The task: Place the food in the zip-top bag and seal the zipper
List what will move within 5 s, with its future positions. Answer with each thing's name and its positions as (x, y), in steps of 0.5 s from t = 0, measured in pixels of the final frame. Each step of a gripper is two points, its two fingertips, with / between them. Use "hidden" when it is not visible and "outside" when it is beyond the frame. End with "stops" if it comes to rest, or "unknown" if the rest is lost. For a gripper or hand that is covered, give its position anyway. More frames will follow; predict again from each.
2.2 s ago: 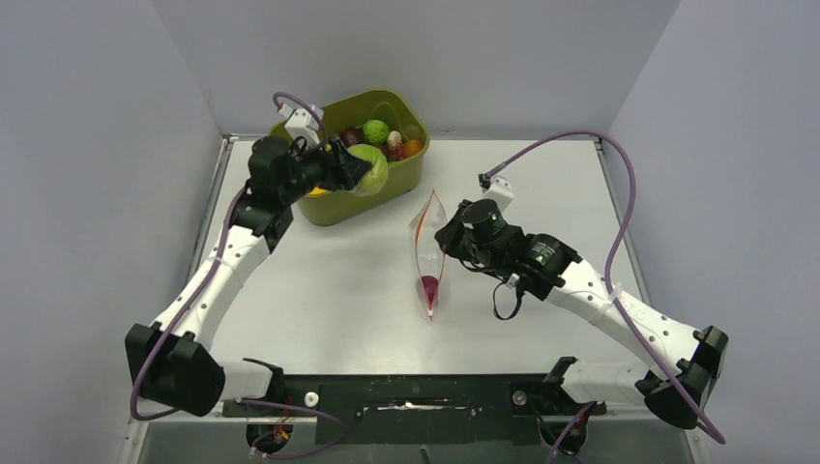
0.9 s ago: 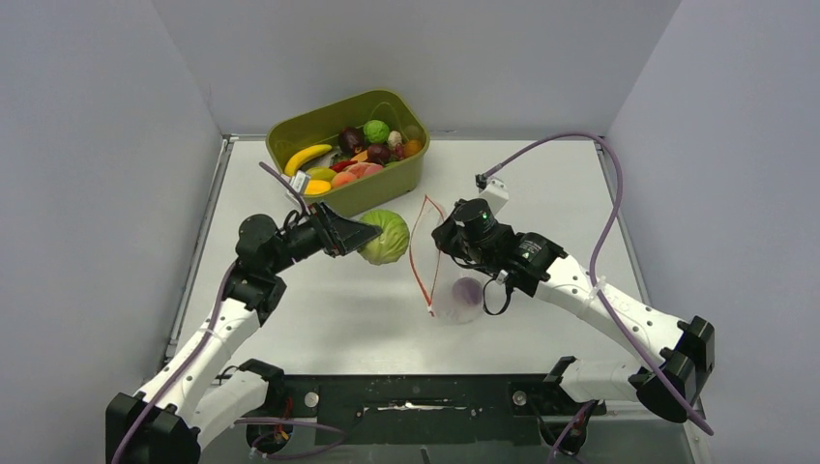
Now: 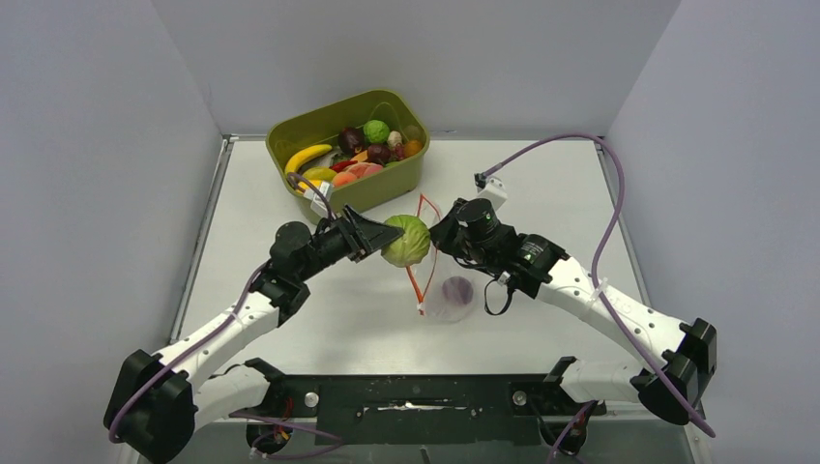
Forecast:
clear zip-top bag with orange zipper: (441, 261) (428, 264) (416, 267) (412, 265) (408, 263) (404, 261) (404, 263) (408, 267) (399, 266) (408, 261) (428, 258)
large light green cabbage: (405, 240) (400, 242) (394, 245) (391, 245) (387, 246) (383, 246) (392, 251) (411, 260) (409, 267) (417, 265) (438, 261)
round purple onion: (457, 291) (448, 292) (438, 293) (433, 291) (428, 289) (422, 287) (422, 290) (426, 298) (406, 308) (415, 304) (431, 299)
robot's left gripper: (394, 234)/(402, 229) (385, 241)/(397, 235) (378, 239)/(394, 235) (378, 241)/(395, 235) (372, 245)/(394, 238) (364, 241)/(388, 234) (361, 239)/(392, 229) (353, 228)/(385, 222) (362, 252)/(383, 249) (383, 250)/(385, 250) (394, 232)/(395, 231)
robot's right gripper: (429, 232)/(432, 233) (423, 234)/(426, 235) (408, 232)/(410, 233) (401, 233)/(403, 233) (400, 234)/(402, 234) (400, 233)/(403, 233) (401, 234)/(403, 235) (402, 237)/(404, 237) (415, 231)/(417, 231) (427, 237)/(430, 238) (462, 234)/(464, 235)

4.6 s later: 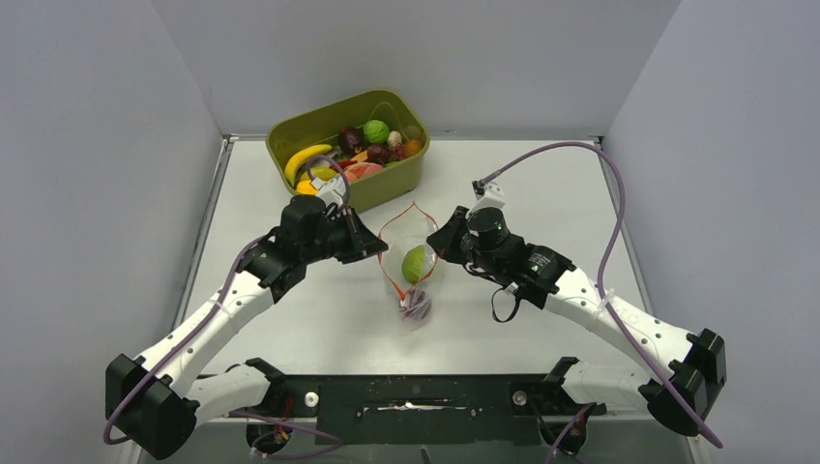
clear zip-top bag with orange zipper: (410, 260) (432, 257) (444, 267) (445, 270) (442, 268) (438, 265) (429, 260) (428, 258) (429, 257) stops
large light green cabbage: (419, 264) (442, 260) (453, 265) (455, 268) (452, 267) (448, 266) (438, 262) (436, 261) (437, 258) stops
round purple onion: (416, 304) (434, 298) (451, 306) (455, 310) (454, 310) (451, 309) (445, 306) (442, 305) (444, 302) stops
robot's left gripper: (385, 245)/(387, 245) (397, 231)/(398, 231) (381, 236)/(400, 231) (331, 190)/(365, 189) (307, 164)/(340, 162) (311, 147)/(340, 145) (322, 134)/(352, 131) (331, 140)/(359, 136) (340, 146)/(365, 141) stops
robot's right gripper: (429, 239)/(432, 239) (466, 230)/(469, 231) (454, 244)/(456, 245) (451, 242)/(453, 242) (447, 237)/(450, 237) (442, 235)/(445, 236) (438, 229)/(441, 229) (439, 227)/(442, 227) (443, 227)/(445, 227) (449, 226)/(452, 226) (452, 228)/(455, 229)

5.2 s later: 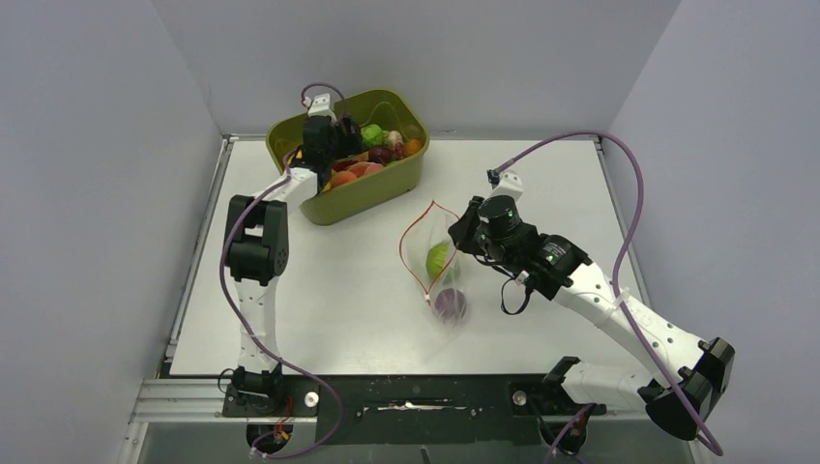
dark maroon fruit: (348, 133) (345, 127) (349, 140) (364, 183) (386, 221) (409, 238) (413, 246) (418, 264) (433, 301) stops
robot's left gripper: (336, 141)/(359, 137) (330, 136)/(354, 132) (336, 149)/(359, 145) (355, 201)/(373, 200) (381, 226)/(395, 229) (400, 243)/(417, 246) (400, 244)/(419, 248) (398, 242)/(421, 248) (389, 237)/(413, 243) (350, 213)/(382, 217) (332, 190)/(357, 188)
robot's right gripper: (451, 230)/(453, 230) (448, 231)/(451, 231) (448, 231)/(450, 231) (442, 226)/(444, 227) (436, 226)/(438, 227) (435, 226)/(437, 227) (435, 226)/(437, 227) (435, 226)/(437, 226) (436, 226)/(439, 227) (444, 227)/(446, 228) (447, 228)/(449, 228)

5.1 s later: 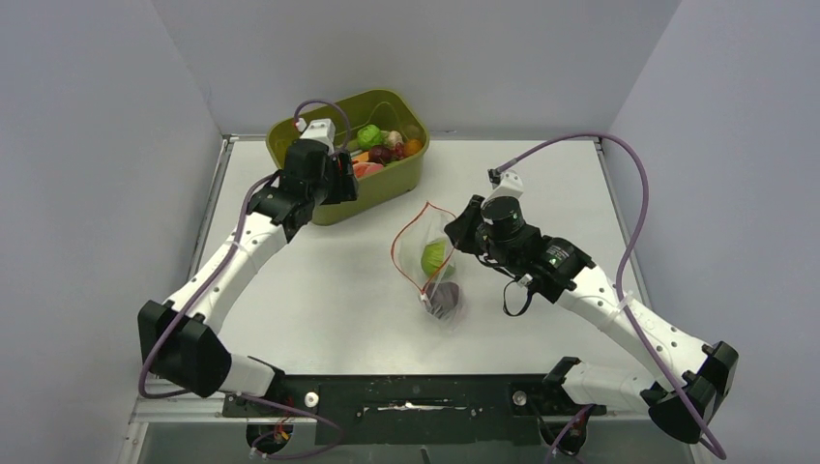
bunch of red grapes: (398, 151) (398, 151) (398, 151) (398, 151) (398, 151) (398, 151) (396, 151) (387, 147) (368, 147) (355, 146) (345, 136)
robot's left gripper: (333, 186)/(356, 184) (341, 128)/(353, 126) (359, 122)/(370, 120) (376, 135)/(385, 134) (381, 135)/(388, 134) (386, 132)/(387, 132) (379, 127)/(381, 126) (371, 107)/(373, 107) (357, 95)/(359, 95) (347, 85)/(349, 85) (329, 63)/(331, 63)

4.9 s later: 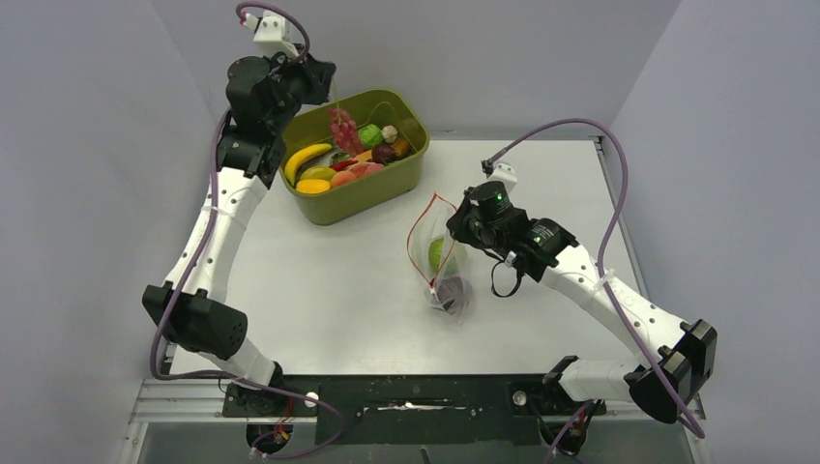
clear zip-top bag with orange zipper: (438, 254) (436, 255) (429, 252) (416, 250) (400, 248) (394, 248) (400, 252) (403, 252) (405, 251) (410, 250) (413, 251)
large light green cabbage: (446, 255) (447, 257) (444, 256) (427, 252) (404, 248) (395, 243) (408, 242) stops
round purple onion: (451, 292) (455, 291) (452, 291) (438, 287) (418, 281) (414, 277) (426, 274) (429, 268) (430, 270) (433, 270) (428, 277)
dark maroon fruit: (445, 295) (441, 294) (433, 292) (420, 288) (407, 284) (406, 281) (414, 279) (417, 277) (417, 278) (424, 280) (421, 285)
bunch of red grapes: (343, 131) (355, 164) (365, 189) (375, 213) (382, 229) (383, 244) (387, 258) (392, 265) (392, 265) (401, 266) (408, 268)
robot's left gripper: (331, 64)/(333, 64) (340, 88)/(342, 88) (361, 106)/(362, 106) (373, 133)/(374, 133) (383, 171)/(383, 171) (382, 193)/(383, 193) (385, 217)/(386, 216) (373, 222)/(389, 222) (350, 223)/(368, 226) (372, 249)/(374, 249) (384, 231)/(386, 231)
robot's right gripper: (448, 224)/(451, 225) (440, 224)/(442, 224) (428, 217)/(431, 218) (412, 217)/(415, 218) (404, 212)/(406, 213) (403, 209)/(405, 210) (403, 209)/(405, 209) (404, 210)/(406, 211) (408, 209)/(410, 209) (411, 212)/(413, 213) (436, 211)/(438, 212)

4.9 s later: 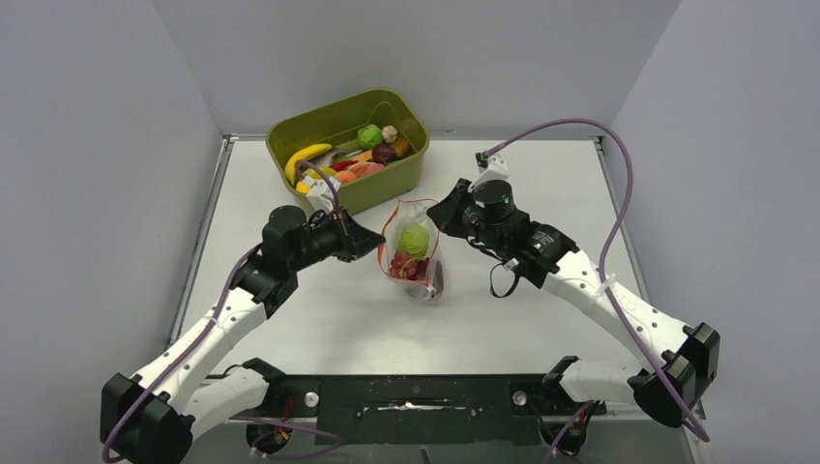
clear zip-top bag with orange zipper: (414, 250) (412, 255) (409, 260) (410, 256) (459, 255) (468, 265) (462, 270) (459, 270) (452, 267) (445, 266) (445, 265)
large light green cabbage: (414, 241) (406, 247) (402, 252) (412, 254) (463, 245) (472, 256) (466, 263) stops
round purple onion: (430, 274) (418, 285) (409, 293) (415, 291) (478, 280) (492, 290) (490, 295) (489, 294) (485, 294) (480, 295) (478, 295)
dark maroon fruit: (423, 283) (412, 292) (404, 297) (409, 295) (470, 285) (478, 297) (471, 302) (467, 302) (461, 300) (454, 298) (452, 297)
bunch of red grapes: (407, 267) (410, 271) (411, 274) (418, 270) (467, 264) (474, 277) (467, 281) (461, 280) (451, 275) (438, 270) (437, 270)
robot's left gripper: (382, 237)/(384, 237) (387, 220)/(388, 220) (376, 228)/(378, 228) (366, 232)/(377, 232) (367, 230)/(383, 230) (346, 194)/(367, 193) (317, 154)/(351, 154) (330, 132)/(359, 135) (348, 130)/(373, 132) (353, 136)/(377, 138) (358, 129)/(378, 130)
robot's right gripper: (430, 211)/(432, 212) (443, 221)/(445, 221) (437, 227)/(440, 227) (436, 227)/(438, 227) (471, 216)/(474, 217) (476, 233)/(478, 233) (467, 232)/(469, 232) (459, 228)/(462, 228) (451, 222)/(454, 222) stops

